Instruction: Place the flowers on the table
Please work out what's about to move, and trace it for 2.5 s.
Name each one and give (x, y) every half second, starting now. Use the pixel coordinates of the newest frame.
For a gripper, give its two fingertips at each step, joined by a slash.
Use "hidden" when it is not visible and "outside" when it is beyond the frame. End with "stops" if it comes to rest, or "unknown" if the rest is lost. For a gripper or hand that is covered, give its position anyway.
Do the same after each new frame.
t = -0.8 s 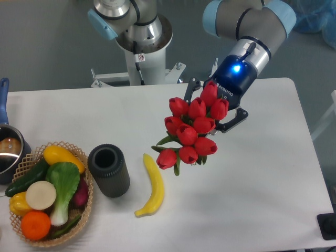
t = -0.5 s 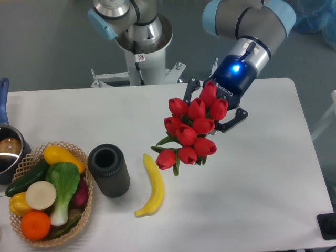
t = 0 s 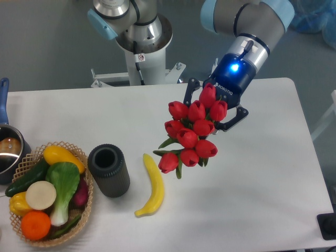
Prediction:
red tulip bouquet: (192, 131) (190, 135) (197, 136) (195, 155) (188, 178) (188, 177)
gripper: (203, 142)/(184, 130) (200, 142)/(181, 131) (212, 137)/(193, 131) (214, 129)/(197, 124) (213, 135)/(198, 130) (232, 143)/(203, 132)

